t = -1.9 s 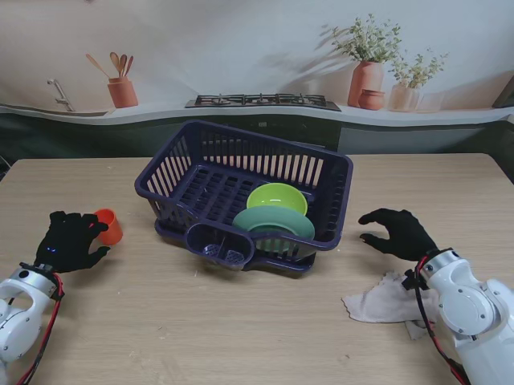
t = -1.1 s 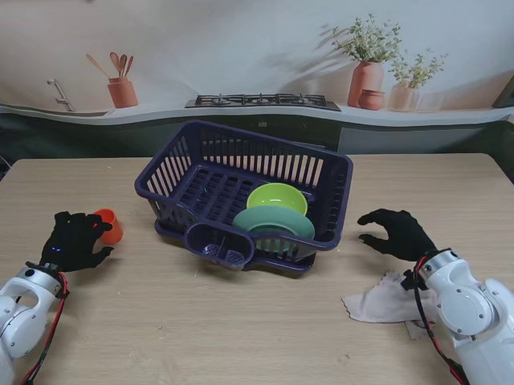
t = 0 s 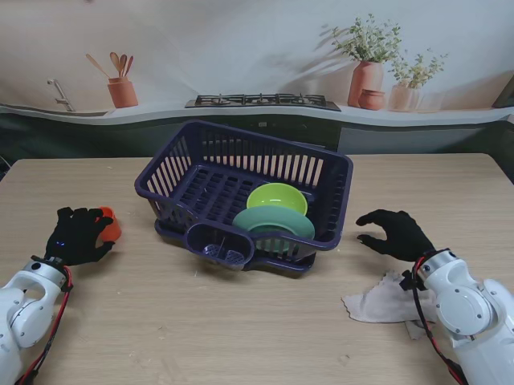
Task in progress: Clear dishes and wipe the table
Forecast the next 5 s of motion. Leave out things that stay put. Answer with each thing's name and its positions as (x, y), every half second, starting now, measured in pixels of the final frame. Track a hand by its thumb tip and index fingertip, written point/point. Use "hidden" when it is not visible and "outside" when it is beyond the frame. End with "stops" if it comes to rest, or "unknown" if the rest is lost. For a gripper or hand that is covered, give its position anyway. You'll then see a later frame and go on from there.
orange plastic cup: (105, 225) (105, 225) (104, 224) (104, 224) (104, 224) (106, 225) (102, 225) (99, 224) (93, 214) (95, 201) (99, 179)
left black-gloved robot hand: (113, 242)/(112, 221) (111, 243)/(110, 221) (108, 242)/(107, 220) (110, 241)/(108, 221) (108, 241)/(107, 219) (104, 241)/(106, 226) (100, 239)/(105, 226) (98, 236)/(105, 224) (92, 225)/(99, 212) (94, 211)/(100, 197) (97, 188)/(102, 175)

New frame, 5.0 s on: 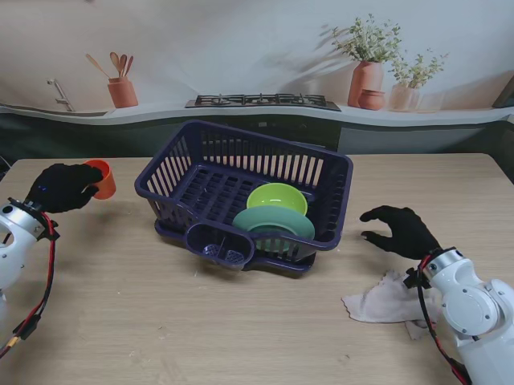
orange plastic cup: (99, 179) (119, 156) (148, 140) (176, 144) (204, 147) (221, 151) (222, 157) (224, 162) (223, 168) (222, 172) (222, 174)
left black-gloved robot hand: (97, 188)/(102, 175) (114, 164)/(119, 150) (143, 148)/(149, 132) (172, 149)/(179, 134) (201, 151)/(209, 136) (219, 155)/(227, 139) (222, 160)/(229, 145) (225, 166)/(231, 150) (225, 171)/(231, 156) (223, 175)/(230, 161) (224, 177)/(230, 163)

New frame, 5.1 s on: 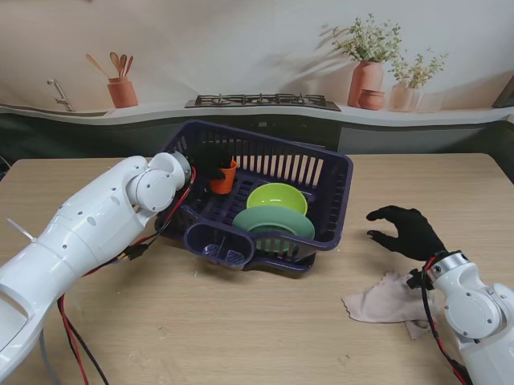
orange plastic cup: (222, 175) (219, 180) (218, 181) (219, 182) stops
left black-gloved robot hand: (224, 177)/(230, 164) (222, 180)/(229, 168) (222, 181)/(227, 169) (224, 181)/(228, 169) (226, 176)/(230, 168) (228, 168)/(230, 158) (227, 156)/(231, 146) (211, 153)/(216, 142) (182, 160)/(187, 149) (152, 172)/(155, 162) (131, 199)/(134, 183)

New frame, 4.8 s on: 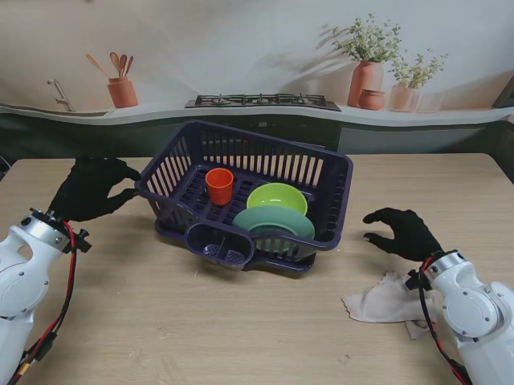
light grey cloth: (395, 303) (395, 303) (395, 303) (395, 303) (395, 303) (395, 303) (395, 303) (396, 304) (397, 304) (389, 283) (387, 271)
left black-gloved robot hand: (137, 192)/(141, 176) (121, 211)/(124, 195) (121, 229)/(121, 215) (127, 236)/(126, 223) (128, 238)/(127, 225) (129, 240)/(128, 228) (130, 242)/(129, 230) (131, 242)/(130, 230) (132, 243)/(131, 231) stops
right black-gloved robot hand: (364, 235)/(363, 221) (364, 235)/(362, 221) (364, 237)/(362, 223) (373, 248)/(369, 231) (380, 266)/(374, 248) (388, 284)/(378, 265) (394, 299)/(381, 279) (394, 299)/(380, 285) (395, 300)/(380, 290) (388, 282)/(376, 269) (388, 271)/(377, 258)

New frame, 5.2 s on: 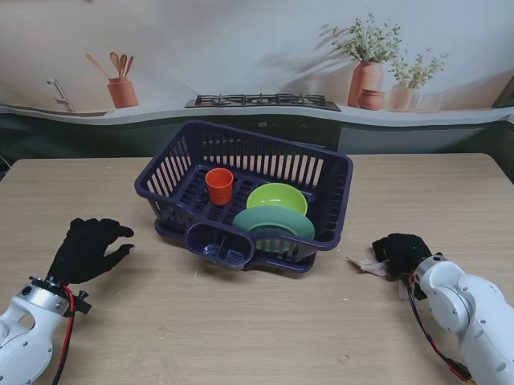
light grey cloth: (387, 269) (388, 273) (380, 259) (382, 262) (388, 270) (380, 254) (387, 260) (393, 262) (390, 250) (390, 247) (401, 266)
left black-gloved robot hand: (133, 246)/(133, 234) (132, 248)/(131, 236) (131, 248)/(131, 236) (130, 247)/(130, 235) (129, 247)/(128, 235) (127, 248)/(125, 236) (124, 250)/(122, 237) (125, 252)/(123, 240) stops
right black-gloved robot hand: (389, 270)/(377, 257) (391, 273)/(380, 261) (383, 259)/(373, 247) (385, 262)/(375, 251) (389, 271)/(379, 260) (381, 253)/(371, 242) (387, 261)/(378, 250) (394, 264)/(384, 253) (391, 251)/(382, 239) (391, 248)/(382, 236) (404, 267)/(394, 255)

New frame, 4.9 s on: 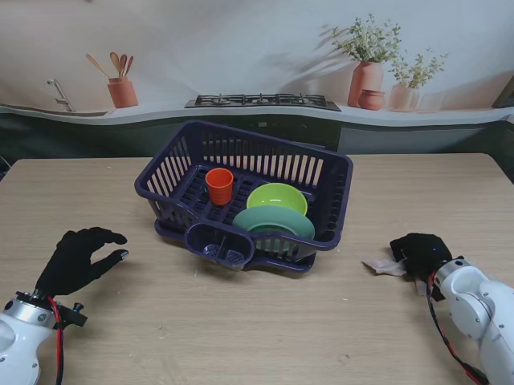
light grey cloth: (402, 268) (395, 258) (387, 248) (384, 249) (395, 272) (386, 256) (377, 240) (393, 273) (410, 304) (363, 320) (365, 319)
right black-gloved robot hand: (406, 269)/(395, 257) (395, 259)/(386, 247) (386, 248)/(378, 237) (385, 249)/(376, 238) (396, 274)/(386, 262) (385, 256)/(376, 244) (374, 239)/(366, 228) (394, 273)/(383, 263) (412, 302)/(398, 293) (364, 315)/(348, 308) (365, 314)/(349, 307)

